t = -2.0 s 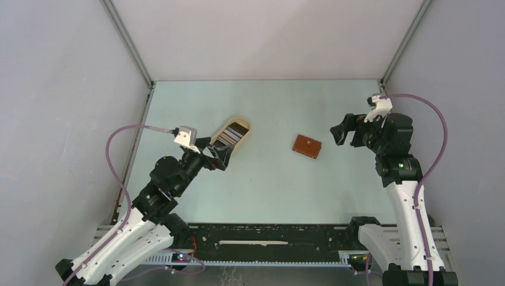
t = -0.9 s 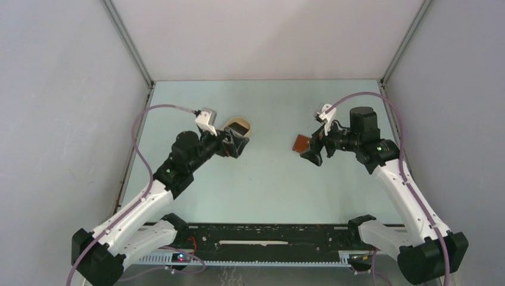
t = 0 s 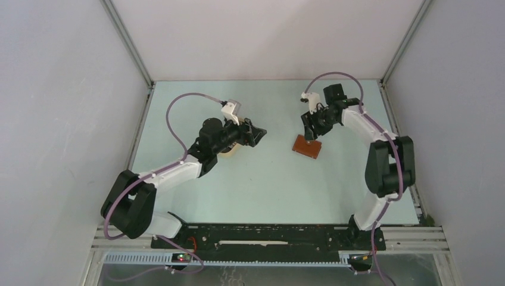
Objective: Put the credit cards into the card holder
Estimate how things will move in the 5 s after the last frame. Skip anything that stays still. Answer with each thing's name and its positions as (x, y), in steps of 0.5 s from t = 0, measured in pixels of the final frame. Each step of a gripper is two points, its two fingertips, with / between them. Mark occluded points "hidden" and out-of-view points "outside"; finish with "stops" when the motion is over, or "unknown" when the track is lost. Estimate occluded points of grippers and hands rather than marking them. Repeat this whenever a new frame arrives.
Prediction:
brown leather card holder: (307, 146) (306, 147) (304, 148) (303, 149) (294, 158) (285, 173) stops
robot's left gripper: (252, 126)/(266, 131) (254, 122)/(267, 128) (255, 121)/(267, 127) (256, 123)/(268, 128) (259, 126)/(268, 130) (262, 149)/(270, 151) (263, 156)/(273, 157) (262, 159)/(271, 160) (265, 162)/(271, 162) (269, 164)/(273, 164) (271, 165)/(275, 165)
robot's right gripper: (306, 139)/(314, 133) (313, 140)/(321, 136) (312, 145)/(320, 141) (310, 150)/(315, 147) (305, 159)/(307, 157) (298, 172)/(298, 172) (296, 172)/(300, 165) (288, 177)/(286, 165) (286, 177)/(284, 167) (285, 178)/(284, 169) (284, 174)/(284, 172)

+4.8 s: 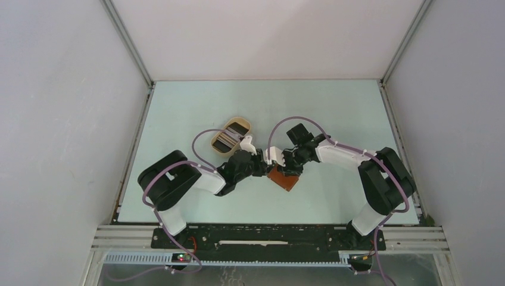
robot's left gripper: (270, 164)/(275, 164) (271, 166)/(275, 166) (272, 167)/(276, 167) (273, 166)/(276, 166) (273, 167)/(275, 167) (274, 166)/(275, 166) (274, 166)/(275, 166) (275, 163)/(275, 163) (277, 167)/(277, 167) (280, 169)/(280, 169) (282, 167)/(282, 167)
robot's right gripper: (285, 176)/(284, 171) (284, 173)/(284, 172) (285, 173)/(285, 172) (285, 175)/(285, 170) (285, 171)/(285, 171) (286, 169)/(286, 169) stops

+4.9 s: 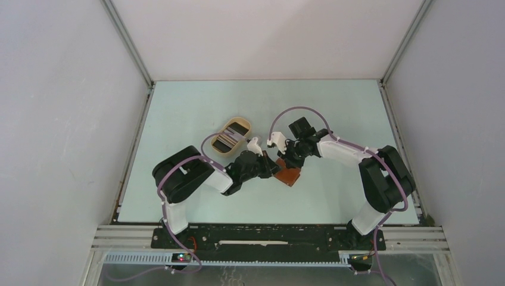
brown leather card holder: (287, 172) (288, 171) (287, 171) (286, 171) (285, 171) (285, 170) (286, 169) (288, 167) (292, 165) (296, 164) (299, 165)
robot's left gripper: (281, 168)/(281, 168) (282, 166)/(282, 166) (280, 167)/(280, 167) (273, 167)/(280, 168) (273, 172)/(282, 169) (272, 171)/(281, 166) (270, 172)/(278, 167) (271, 168)/(273, 166) (275, 167)/(275, 167) (277, 165)/(277, 165) (280, 164)/(280, 164)
robot's right gripper: (288, 167)/(288, 167) (290, 162)/(290, 162) (292, 158)/(292, 158) (291, 156)/(291, 156) (288, 157)/(288, 157) (286, 157)/(286, 157) (286, 157)/(286, 157) (292, 154)/(292, 154) (306, 150)/(306, 150) (317, 155)/(324, 152) (306, 147)/(307, 145)

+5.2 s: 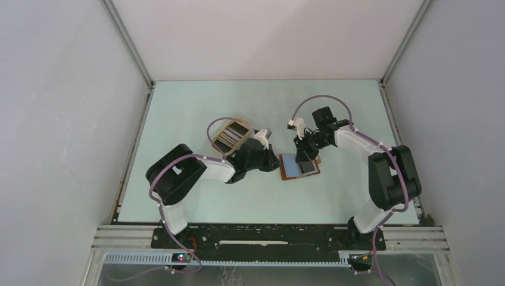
robot's left gripper: (281, 164)/(281, 164) (279, 163)/(279, 163) (272, 157)/(275, 157) (285, 160)/(288, 161) (281, 166)/(281, 166) (280, 162)/(282, 162) (264, 143)/(271, 145) (224, 135)/(241, 131) (215, 145)/(227, 134) (218, 141)/(230, 129) (219, 144)/(231, 132)
robot's right gripper: (297, 161)/(297, 161) (306, 162)/(306, 162) (304, 160)/(304, 160) (302, 158)/(302, 157) (305, 162)/(305, 161) (306, 160)/(306, 160) (305, 145)/(310, 135) (297, 149)/(303, 135) stops

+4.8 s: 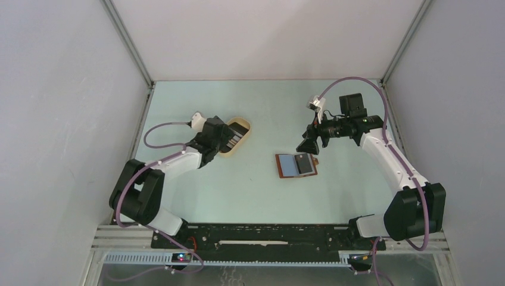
robot's left gripper: (219, 143)/(231, 131) (219, 146)/(231, 133) (221, 144)/(232, 131) (223, 139)/(233, 126) (226, 137)/(235, 125) (230, 132)/(238, 121) (231, 131)/(239, 120) (230, 134)/(239, 123) stops

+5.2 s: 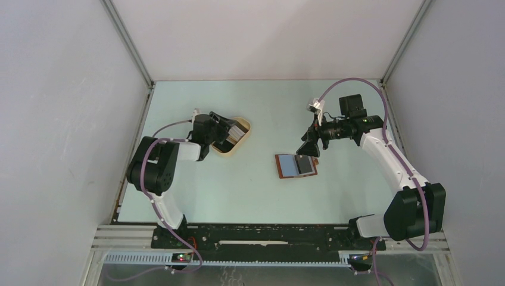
white card with black stripe: (234, 133) (234, 133) (234, 133) (234, 133) (234, 133) (235, 131) (235, 130) (234, 132) (232, 137) (247, 136) (270, 151)
robot's left gripper: (230, 131)/(235, 122) (230, 132)/(235, 122) (230, 132)/(235, 122) (230, 132)/(235, 123) (229, 132)/(234, 124) (229, 131)/(232, 126) (230, 129)/(230, 129) (228, 130)/(228, 130) (224, 133)/(224, 133) (242, 131)/(242, 131) (270, 149)/(270, 149)

